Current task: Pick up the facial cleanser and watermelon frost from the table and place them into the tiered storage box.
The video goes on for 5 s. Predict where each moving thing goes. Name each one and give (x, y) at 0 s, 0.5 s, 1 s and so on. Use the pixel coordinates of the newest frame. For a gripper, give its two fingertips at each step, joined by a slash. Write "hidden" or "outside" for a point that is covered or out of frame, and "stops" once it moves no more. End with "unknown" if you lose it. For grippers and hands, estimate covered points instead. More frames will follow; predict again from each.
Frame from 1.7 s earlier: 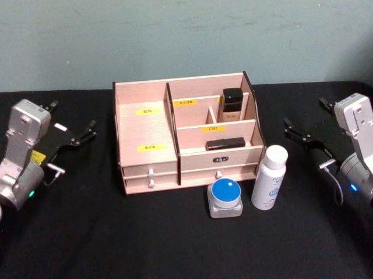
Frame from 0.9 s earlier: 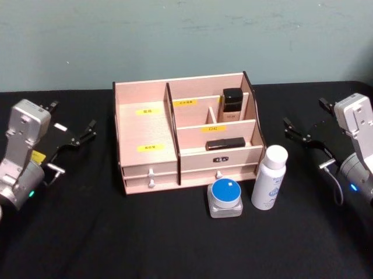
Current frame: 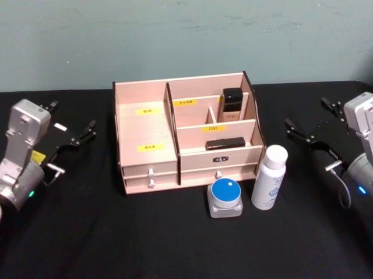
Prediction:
white capped bottle: (269, 177) (269, 177) (269, 177) (269, 177) (269, 177) (269, 177) (270, 177) (271, 176) (271, 173) (264, 163) (244, 142)
robot's right gripper: (290, 122)/(324, 102) (296, 122)/(332, 95) (289, 155)/(324, 126) (277, 191)/(307, 164) (267, 189)/(295, 165) (255, 179)/(282, 156) (252, 177)/(279, 154) (256, 172)/(273, 158) (256, 172)/(273, 157) (250, 162)/(267, 146) (227, 137)/(244, 119)

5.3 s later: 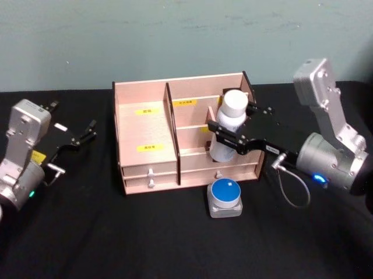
white capped bottle: (228, 126) (215, 104) (204, 89) (198, 88) (197, 98) (196, 104) (193, 106) stops
robot's right gripper: (211, 122)/(227, 105) (198, 96)/(215, 80) (186, 80)/(202, 64) (183, 86)/(199, 71) (182, 96)/(198, 82) (183, 106)/(198, 93) (181, 110)/(198, 95) (181, 102)/(206, 79) (197, 110)/(225, 84) (217, 186)/(245, 159) (226, 223)/(254, 198)

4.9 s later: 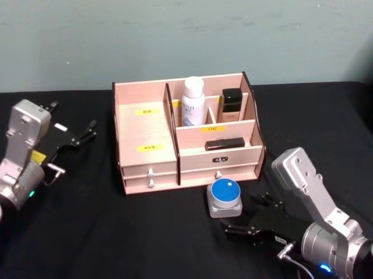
clear jar with blue lid: (225, 198) (225, 198) (225, 198) (225, 198) (224, 198) (224, 198) (223, 198) (220, 197) (198, 192) (169, 175) (158, 150)
robot's right gripper: (225, 224)/(253, 198) (224, 211)/(253, 187) (214, 206)/(241, 182) (211, 204)/(238, 180) (210, 204)/(237, 180) (213, 200)/(233, 183) (214, 201)/(233, 183) (212, 200)/(231, 182) (190, 198)/(209, 175) (159, 182)/(177, 157) (149, 153)/(168, 131)

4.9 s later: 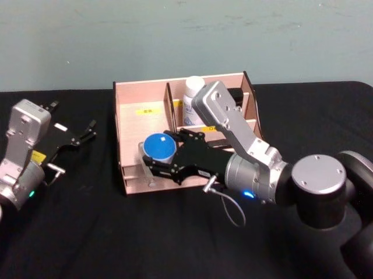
clear jar with blue lid: (158, 155) (158, 133) (153, 133) (151, 133) stops
robot's right gripper: (149, 159)/(167, 136) (149, 137)/(168, 117) (142, 135)/(161, 115) (141, 137)/(160, 118) (138, 139)/(163, 115) (143, 127)/(170, 99) (197, 93)/(232, 65) (278, 86)/(318, 67) (287, 112)/(323, 97) (282, 121)/(317, 107) (282, 121)/(317, 107)

